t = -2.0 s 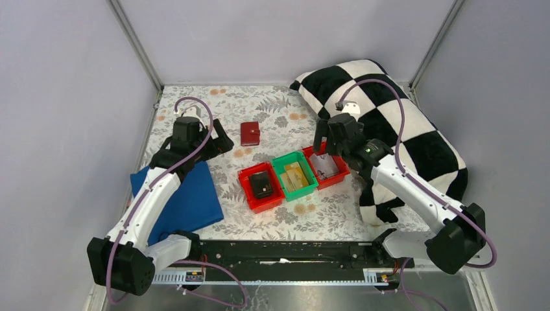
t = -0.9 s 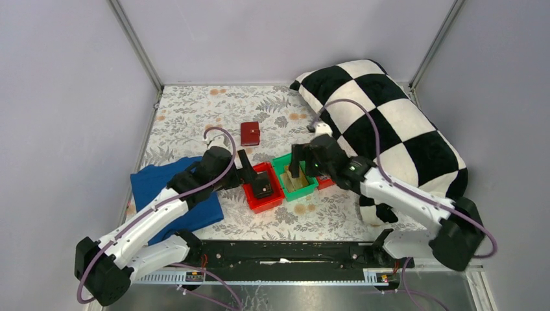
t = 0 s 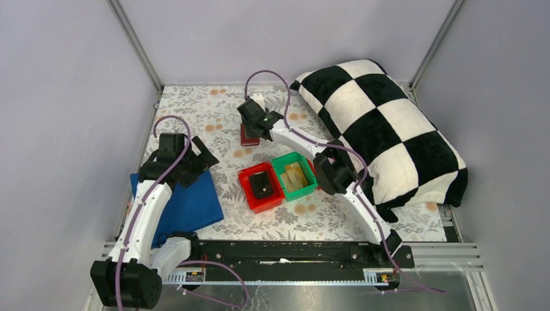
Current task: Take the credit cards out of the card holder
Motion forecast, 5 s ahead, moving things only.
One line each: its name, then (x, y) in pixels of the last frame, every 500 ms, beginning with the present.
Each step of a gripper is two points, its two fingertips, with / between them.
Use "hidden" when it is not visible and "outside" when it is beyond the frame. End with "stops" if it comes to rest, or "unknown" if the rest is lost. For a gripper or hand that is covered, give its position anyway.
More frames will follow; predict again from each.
red card holder: (250, 133) (250, 133) (250, 133) (249, 137) (249, 137) (249, 138) (250, 140) (254, 145) (257, 150) stops
robot's left gripper: (198, 177)/(217, 161) (198, 178)/(218, 163) (200, 181)/(220, 168) (205, 181)/(224, 167) (207, 177)/(227, 164) (205, 179)/(225, 166) (206, 183)/(226, 170) (206, 184)/(226, 171) (215, 171)/(234, 159) (239, 153)/(254, 147) (243, 152)/(258, 148)
robot's right gripper: (251, 133)/(263, 131) (249, 131)/(261, 128) (252, 129)/(253, 129) (252, 133)/(252, 133) (246, 125)/(253, 124) (250, 134)/(258, 133) (252, 136)/(261, 135) (256, 136)/(256, 136) (261, 144)/(261, 144) (278, 142)/(283, 142) (282, 145)/(284, 145)

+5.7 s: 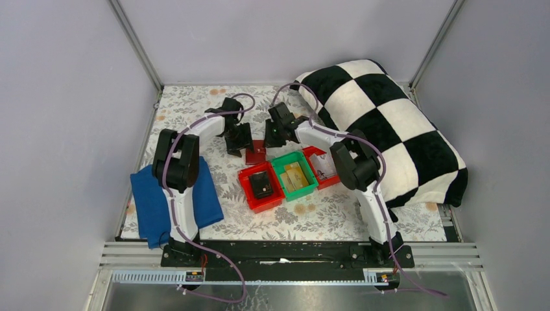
robot's left gripper: (241, 156)/(253, 152) (235, 157)/(247, 151) (234, 155)/(244, 150) (236, 157)/(247, 151) (237, 157)/(247, 150) (237, 157)/(247, 151) (237, 157)/(247, 151) (239, 156)/(248, 151) (239, 156)/(248, 151) (236, 155)/(249, 149) (234, 146)/(247, 140)
robot's right gripper: (264, 146)/(266, 146) (260, 143)/(267, 143) (254, 149)/(262, 147) (253, 149)/(261, 147) (256, 151)/(264, 148) (253, 152)/(263, 147) (254, 152)/(261, 149) (257, 149)/(261, 149) (264, 150)/(264, 150) (270, 147)/(274, 148) (265, 146)/(274, 147)

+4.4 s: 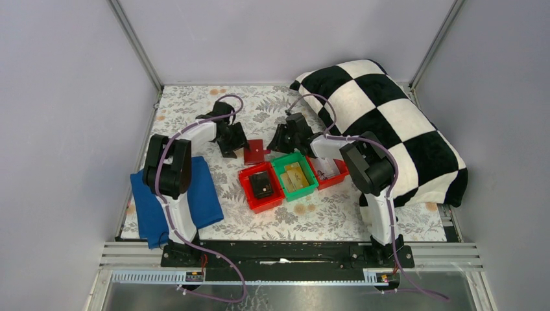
robot's left gripper: (237, 156)/(249, 150) (234, 146)/(247, 140) (233, 152)/(247, 145) (233, 153)/(247, 147) (232, 152)/(246, 145) (225, 147)/(238, 140) (224, 151)/(236, 143) (231, 154)/(241, 146) (232, 154)/(242, 146) (235, 153)/(245, 144) (239, 153)/(250, 144)
robot's right gripper: (269, 147)/(273, 148) (266, 146)/(274, 147) (262, 145)/(272, 147) (263, 145)/(268, 146) (265, 144)/(265, 144) (257, 131)/(257, 131) (253, 130)/(253, 130) (256, 133)/(256, 133) (279, 134)/(279, 134) (288, 141)/(288, 141) (285, 138)/(291, 140)

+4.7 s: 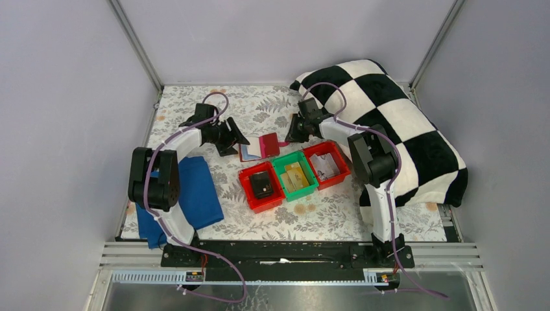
robot's left gripper: (238, 152)/(249, 143) (240, 152)/(250, 144) (240, 152)/(251, 144) (242, 152)/(253, 144) (248, 149)/(259, 141) (264, 149)/(274, 141) (267, 142)/(277, 133) (279, 146)/(289, 138) (277, 141)/(286, 133) (270, 139)/(280, 131) (265, 126)/(274, 117)
robot's right gripper: (287, 140)/(289, 141) (282, 132)/(289, 134) (266, 141)/(271, 142) (270, 144)/(274, 145) (269, 144)/(274, 145) (269, 144)/(275, 146) (278, 143)/(286, 145) (292, 139)/(298, 141) (287, 137)/(290, 138) (281, 141)/(292, 143) (278, 141)/(287, 143)

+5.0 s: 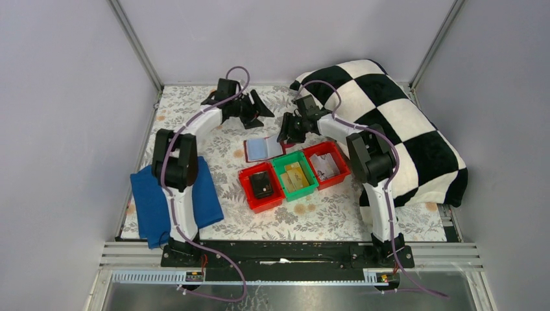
robot's left gripper: (264, 124)/(273, 115) (252, 146)/(262, 137) (241, 153)/(253, 145) (239, 155)/(251, 147) (243, 149)/(254, 141) (243, 146)/(254, 138) (242, 146)/(256, 139) (245, 148)/(258, 141) (253, 144)/(265, 135) (259, 142)/(270, 133) (265, 140)/(275, 131)
robot's right gripper: (278, 141)/(286, 143) (276, 143)/(277, 143) (279, 140)/(280, 140) (263, 142)/(264, 142) (270, 147)/(271, 147) (270, 144)/(272, 144) (270, 144)/(272, 144) (270, 144)/(271, 144) (271, 144)/(272, 144) (274, 147)/(276, 147) (284, 136)/(287, 136)

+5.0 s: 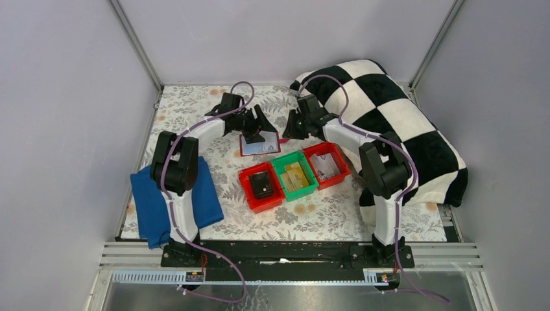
robot's left gripper: (265, 139)/(276, 130) (248, 137)/(261, 128) (244, 145)/(257, 137) (245, 149)/(257, 142) (243, 148)/(256, 142) (241, 147)/(253, 141) (242, 149)/(255, 142) (243, 149)/(254, 143) (247, 148)/(253, 145) (251, 146)/(251, 146) (241, 137)/(248, 134)

